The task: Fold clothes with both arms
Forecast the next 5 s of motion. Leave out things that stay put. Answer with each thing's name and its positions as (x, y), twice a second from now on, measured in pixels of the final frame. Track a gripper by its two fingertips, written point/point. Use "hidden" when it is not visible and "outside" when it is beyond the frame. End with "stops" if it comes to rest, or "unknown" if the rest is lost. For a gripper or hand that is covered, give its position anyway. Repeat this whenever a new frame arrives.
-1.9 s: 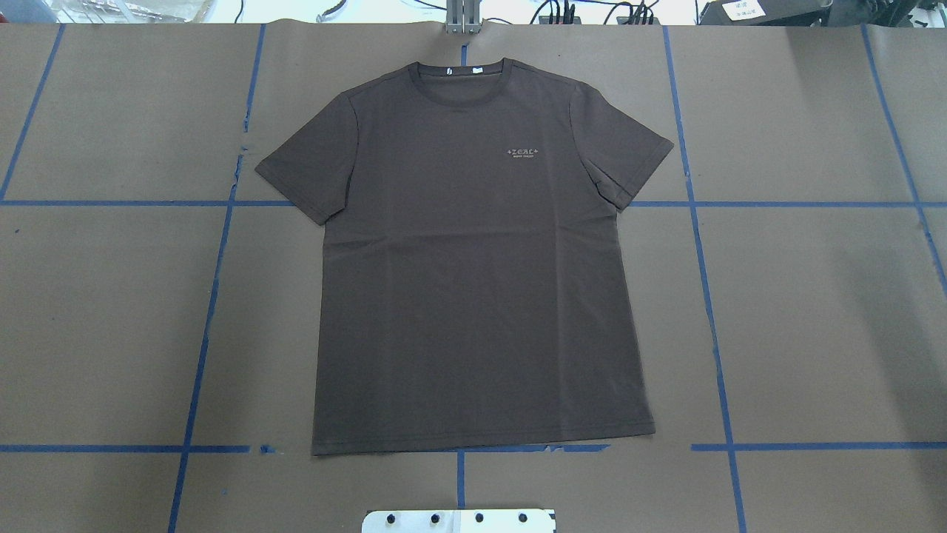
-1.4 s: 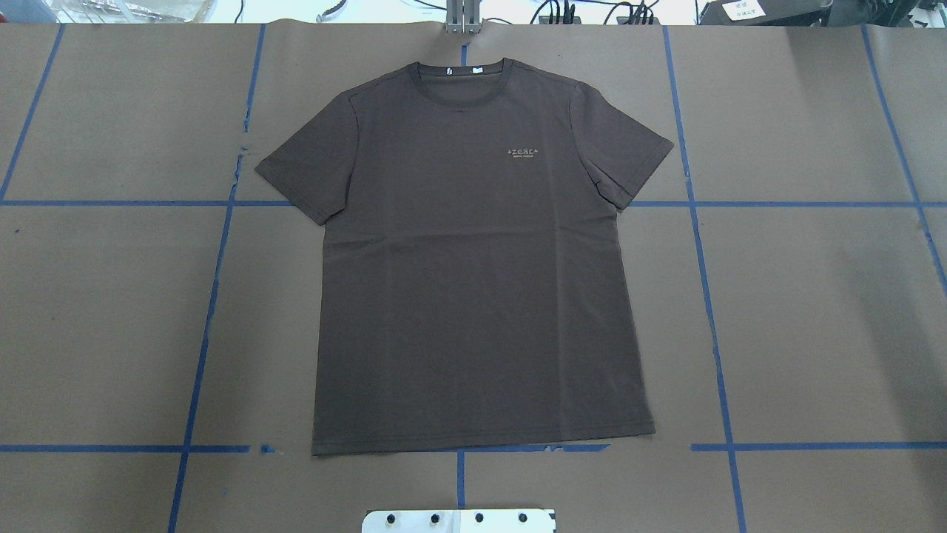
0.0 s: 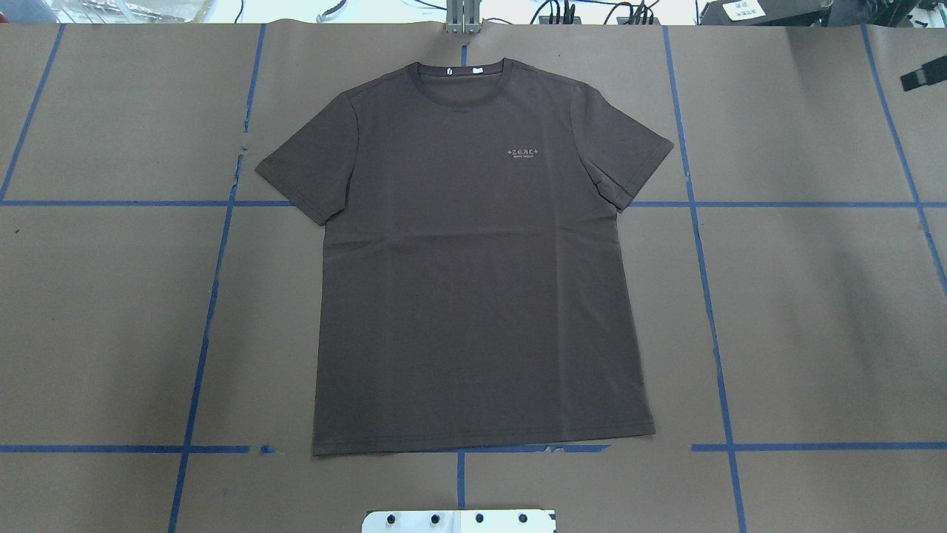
robot's right gripper: (906, 82)/outside (721, 72)/(770, 67) (663, 104)/(702, 101) (644, 130)/(681, 127) (645, 134)/(680, 131) (649, 136)/(683, 134) (648, 140)/(680, 139) (648, 140)/(680, 139) (647, 141)/(678, 141) (647, 142)/(674, 142) (646, 131)/(647, 131)

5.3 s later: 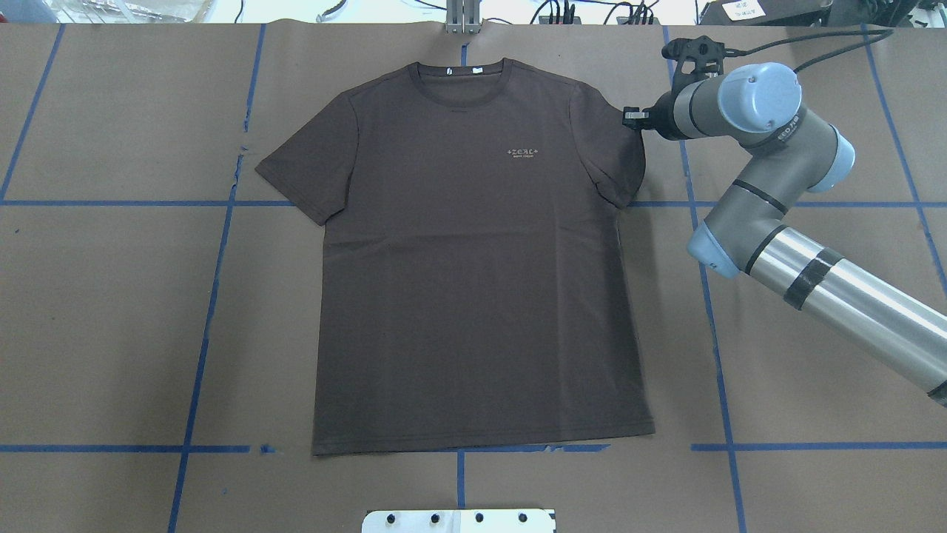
robot's left gripper: outside outside outside outside outside/(6, 86) (120, 81)/(169, 77) (202, 110)/(240, 104) (235, 150)/(271, 146) (247, 163)/(279, 161) stops
robot's right gripper: (619, 121)/(620, 121) (556, 131)/(556, 131) (533, 135)/(547, 137) (546, 104)/(594, 105) (681, 63)/(732, 60) (741, 77)/(789, 70) (745, 80)/(794, 72) stops

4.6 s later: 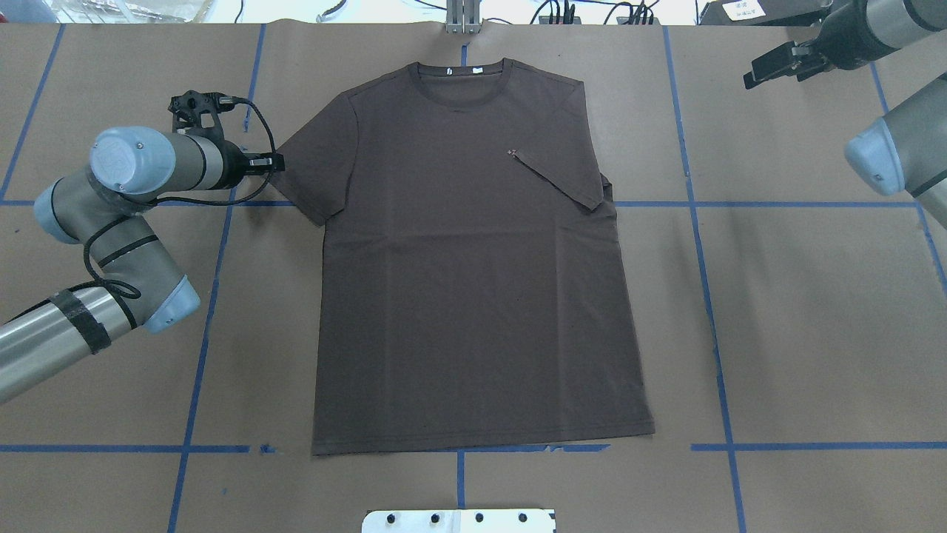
robot's left gripper: (250, 167)/(281, 165) (256, 166)/(281, 165) (277, 160)/(278, 160) (315, 140)/(316, 140) (364, 137)/(366, 137) (377, 135)/(384, 134) (351, 147)/(396, 144) (331, 207)/(386, 204) (317, 324)/(372, 316) (293, 414)/(348, 404) (297, 446)/(341, 438)
robot's right gripper: (748, 82)/(797, 74) (749, 83)/(798, 75) (750, 83)/(799, 76) (750, 83)/(798, 75) (751, 83)/(800, 76) (750, 84)/(799, 76) (714, 94)/(763, 89) (617, 181)/(669, 182) (613, 305)/(666, 310) (623, 334)/(678, 339) (622, 334)/(677, 340)

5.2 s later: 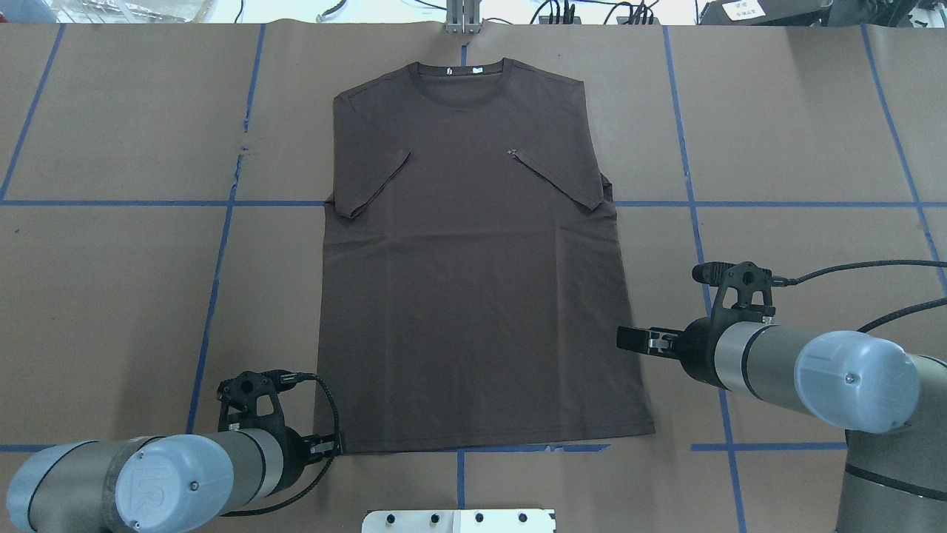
robot's left gripper: (301, 448)/(339, 441) (311, 449)/(340, 443) (313, 448)/(337, 443) (325, 445)/(326, 445) (328, 444)/(329, 444) (330, 438)/(331, 438) (329, 434)/(330, 434) stops
robot's right gripper: (621, 334)/(676, 340) (620, 333)/(675, 339) (619, 333)/(674, 338) (619, 333)/(674, 339) (618, 339)/(665, 349) (626, 357)/(667, 365) (625, 390)/(663, 395) (625, 411)/(661, 415) (627, 416)/(663, 421) (628, 417)/(660, 422) (644, 419)/(645, 419)

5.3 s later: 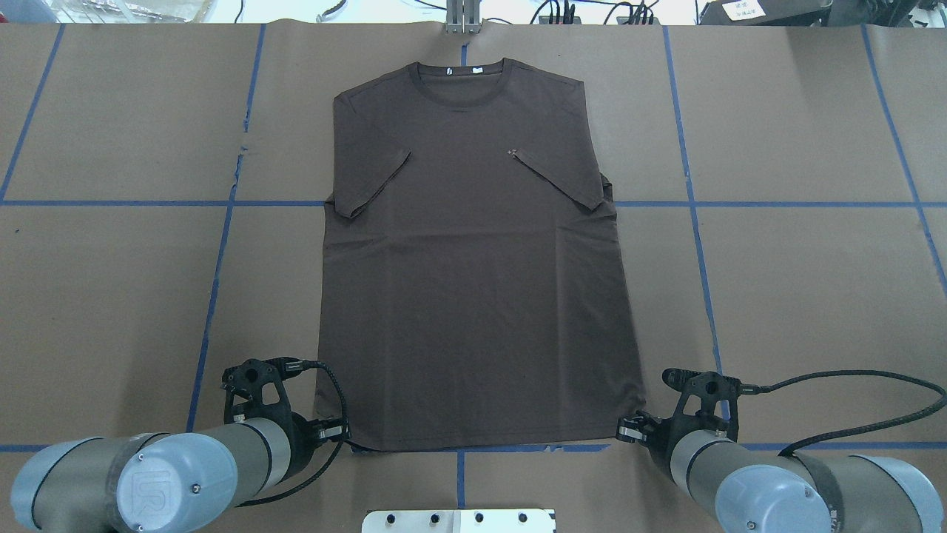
dark brown T-shirt: (475, 265) (473, 306) (472, 333) (469, 318) (465, 256) (466, 240) (463, 235) (457, 228) stops
robot's left gripper: (331, 425)/(332, 425) (313, 439)/(314, 439) (281, 486)/(283, 486) (294, 422)/(295, 422) (274, 280)/(275, 280) (290, 183)/(291, 183) (307, 152)/(308, 152) (316, 145)/(317, 145) (320, 143)/(321, 143) (308, 142)/(332, 144) (275, 186)/(327, 189)
robot's right gripper: (641, 418)/(642, 418) (649, 430)/(649, 430) (671, 479)/(672, 479) (653, 404)/(654, 404) (653, 274)/(654, 274) (636, 183)/(636, 183) (607, 154)/(608, 154) (596, 149)/(597, 149) (600, 148)/(601, 149) (591, 141)/(611, 144) (574, 134)/(626, 134)

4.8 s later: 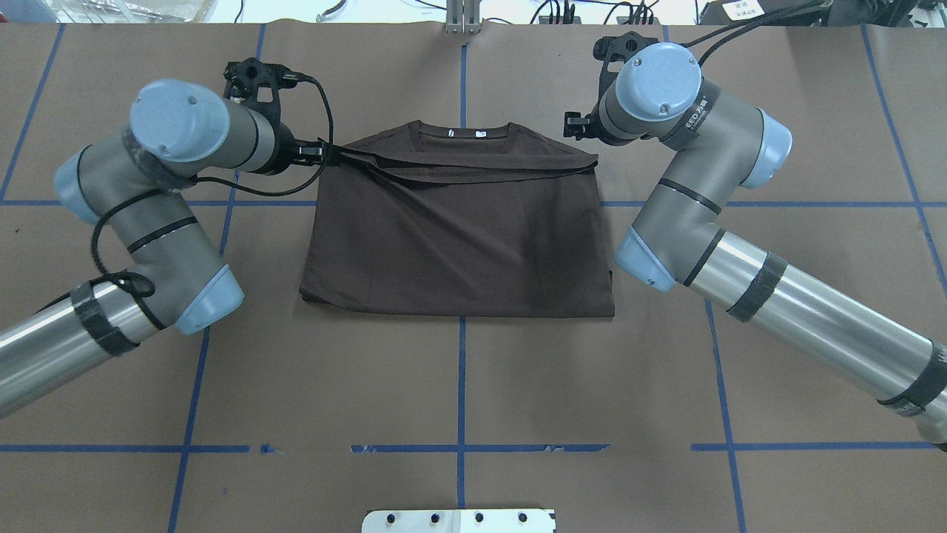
dark brown T-shirt: (457, 227) (457, 227) (457, 227) (457, 227) (457, 227) (429, 220) (398, 212) (370, 199) (363, 177) stops
robot's left gripper: (285, 156)/(332, 159) (282, 231)/(332, 233) (301, 275)/(330, 276) (300, 283)/(328, 284) (305, 294)/(332, 295) (314, 290)/(315, 290) (247, 218)/(249, 218) (234, 113)/(235, 113) (256, 67)/(262, 68) (220, 69)/(262, 77) (195, 89)/(247, 98)
robot's right gripper: (583, 136)/(619, 137) (573, 134)/(626, 134) (572, 134)/(626, 134) (573, 134)/(627, 134) (574, 134)/(627, 134) (574, 135)/(627, 135) (574, 136)/(627, 136) (572, 136)/(626, 137) (562, 145)/(616, 147) (495, 140)/(547, 150) (453, 154)/(487, 162)

